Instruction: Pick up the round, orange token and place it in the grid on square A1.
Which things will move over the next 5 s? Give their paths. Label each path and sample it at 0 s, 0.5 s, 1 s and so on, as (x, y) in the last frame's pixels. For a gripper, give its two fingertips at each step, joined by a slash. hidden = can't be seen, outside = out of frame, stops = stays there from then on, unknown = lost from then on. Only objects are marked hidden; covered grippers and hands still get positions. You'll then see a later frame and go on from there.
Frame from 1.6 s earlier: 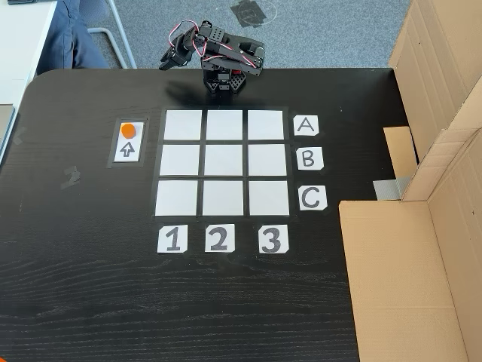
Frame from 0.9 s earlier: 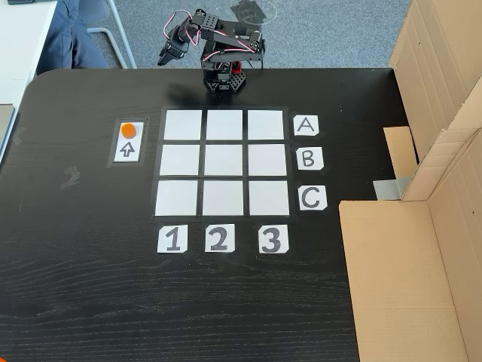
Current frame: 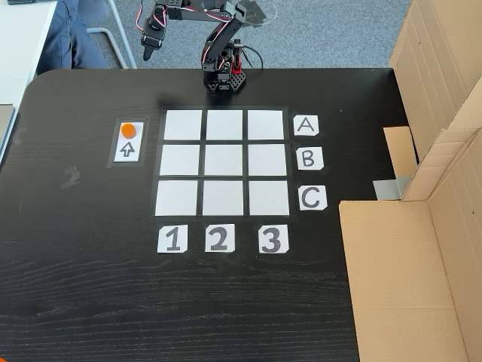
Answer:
round orange token: (128, 130) (128, 130) (128, 130) (128, 130) (128, 130) (128, 130) (128, 130) (128, 130) (126, 122) (121, 108) (144, 91)
gripper: (147, 55)/(146, 58) (134, 69)/(133, 76) (126, 94)/(125, 105) (126, 113)/(126, 130) (127, 124)/(128, 142) (129, 127)/(129, 146) (130, 128)/(129, 146) (131, 129)/(131, 139) (132, 129)/(132, 137) (124, 110)/(123, 118) (144, 88)/(144, 96)

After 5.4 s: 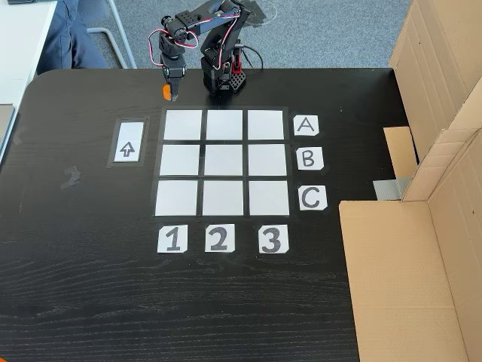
round orange token: (169, 91) (177, 106) (181, 116) stops
gripper: (171, 92)/(173, 99) (178, 105)/(181, 113) (180, 115)/(184, 123) (181, 117)/(185, 124) (181, 117)/(188, 129) (168, 117)/(178, 133) (123, 85)/(126, 101) (130, 43)/(128, 59) (157, 29)/(154, 40) (169, 54)/(167, 61) (163, 60)/(162, 64)

